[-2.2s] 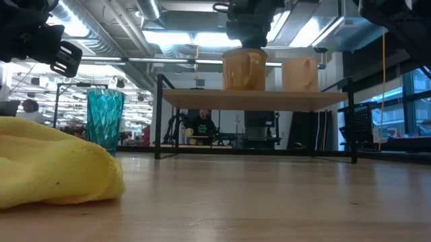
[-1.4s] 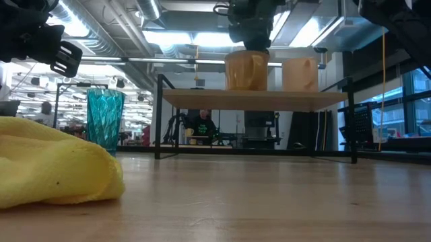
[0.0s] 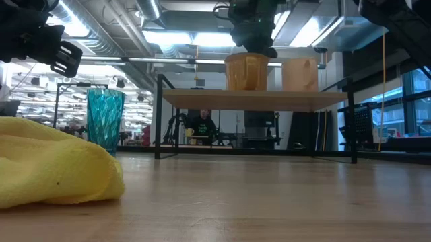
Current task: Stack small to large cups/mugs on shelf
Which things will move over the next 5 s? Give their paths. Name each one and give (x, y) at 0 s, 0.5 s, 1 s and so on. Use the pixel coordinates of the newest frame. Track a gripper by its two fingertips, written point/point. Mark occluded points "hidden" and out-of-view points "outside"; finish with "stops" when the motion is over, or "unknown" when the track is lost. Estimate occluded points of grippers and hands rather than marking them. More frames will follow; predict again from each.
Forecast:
robot's right gripper: (253, 72)/(254, 73) (253, 73)/(255, 74) (252, 72)/(254, 73) (250, 69)/(254, 72) (240, 37)/(244, 42) outside outside outside outside outside outside

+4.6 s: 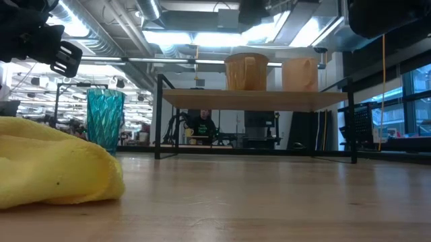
robot's left gripper: (60, 29)/(45, 21) (57, 21)/(44, 9) outside outside outside outside (132, 50)/(131, 49) (114, 57)/(116, 56) (108, 76)/(109, 75) (114, 78)/(115, 77) (112, 93)/(112, 92)

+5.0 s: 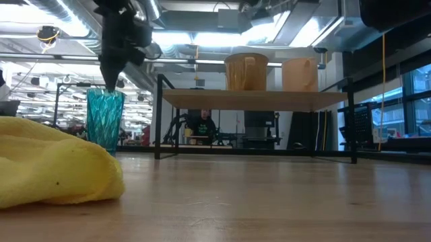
teal faceted tumbler: (105, 122) (103, 122) (101, 122) (101, 122) (101, 122) (101, 123) (101, 128) (100, 133) (95, 137) (90, 137) (87, 137)
robot's left gripper: (112, 93)/(112, 92) (102, 105)/(102, 105) (101, 105)/(101, 104) (112, 75)/(113, 74) (96, 82)/(98, 82) (100, 84)/(102, 83) (96, 93)/(98, 92) (93, 99)/(95, 98) (99, 103)/(103, 100) (103, 94)/(111, 88) (56, 99)/(66, 98)

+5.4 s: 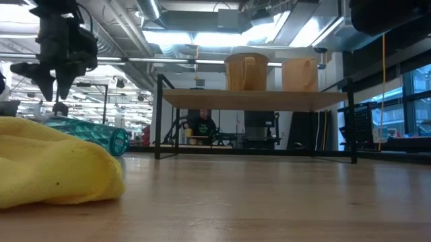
teal faceted tumbler: (84, 137) (82, 138) (84, 134) (79, 134) (75, 133) (72, 131) (55, 126) (40, 123) (29, 122) stops
robot's left gripper: (52, 102)/(64, 100) (59, 121)/(71, 117) (61, 130)/(72, 126) (85, 126)/(95, 121) (111, 136)/(119, 131) (95, 141)/(104, 136) (64, 132)/(73, 126) (51, 128)/(60, 122) (48, 127)/(56, 121) (45, 127)/(51, 121) (45, 126)/(51, 119)
robot's right gripper: outside outside outside outside outside outside outside outside (40, 28)/(52, 51) (34, 58)/(41, 78) (54, 91)/(61, 108)

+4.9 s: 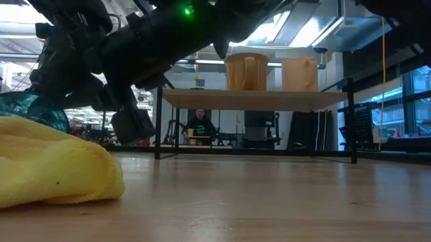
teal faceted tumbler: (29, 122) (34, 123) (39, 124) (59, 127) (78, 130) (87, 134) (90, 131) (97, 117) (132, 74) (167, 31) (208, 14)
robot's left gripper: (45, 126)/(51, 120) (44, 125)/(51, 119) (45, 126)/(51, 119) (46, 126)/(52, 118) (49, 126)/(55, 118) (49, 126)/(54, 118) (50, 127)/(54, 120) (54, 131)/(59, 127) (69, 129)/(75, 123) stops
robot's right gripper: (52, 91)/(60, 108) (56, 92)/(62, 108) (49, 83)/(55, 100) (66, 98)/(72, 113) (71, 98)/(77, 112) (86, 106)/(91, 118) (85, 109)/(87, 112) (72, 89)/(73, 91) (129, 54)/(130, 55) outside outside

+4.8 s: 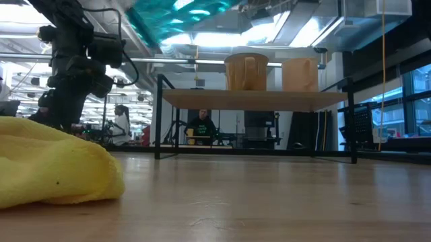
teal faceted tumbler: (189, 5) (238, 27) (265, 42) (259, 31) (294, 44) (320, 75) (372, 84) (377, 85) (382, 87) stops
robot's left gripper: (71, 129)/(77, 123) (76, 127)/(83, 120) (130, 113)/(137, 101) (156, 109)/(164, 92) (184, 87)/(189, 66) (223, 88)/(228, 64) (272, 106)/(282, 79) (274, 109)/(284, 82) (274, 110)/(284, 83) (275, 111)/(284, 86) (250, 123)/(260, 99)
robot's right gripper: outside outside outside outside outside (373, 14)/(368, 15) outside/(428, 7) outside outside outside outside

